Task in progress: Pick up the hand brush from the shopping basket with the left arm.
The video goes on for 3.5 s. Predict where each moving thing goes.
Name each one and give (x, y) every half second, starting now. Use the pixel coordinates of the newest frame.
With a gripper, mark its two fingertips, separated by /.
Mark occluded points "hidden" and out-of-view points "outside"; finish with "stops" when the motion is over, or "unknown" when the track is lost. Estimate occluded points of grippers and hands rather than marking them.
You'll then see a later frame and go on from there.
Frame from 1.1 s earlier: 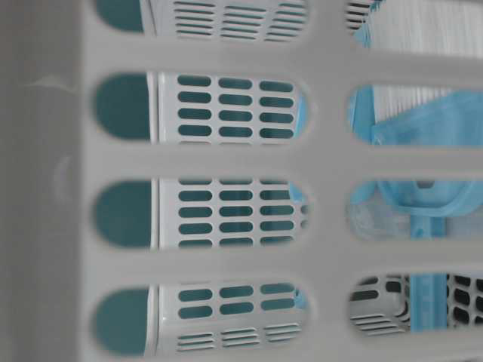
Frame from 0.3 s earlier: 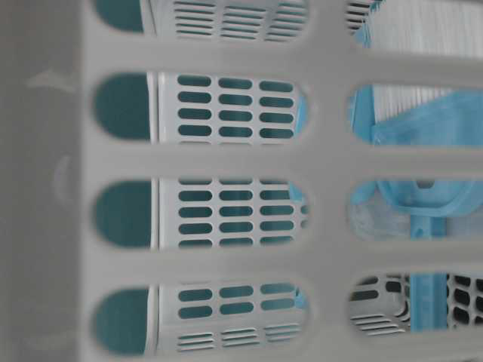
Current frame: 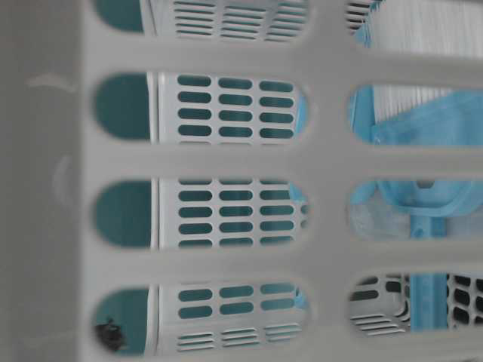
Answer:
blue hand brush: (429, 136) (429, 136) (429, 136) (429, 136) (429, 136) (430, 137) (415, 127) (250, 110)
black robot gripper: (125, 347)/(117, 327) (232, 353)/(220, 304) (417, 325)/(367, 293) (481, 314)/(430, 288) (481, 309)/(448, 287) (481, 309)/(475, 298) (456, 308)/(445, 294) (262, 269)/(256, 251)

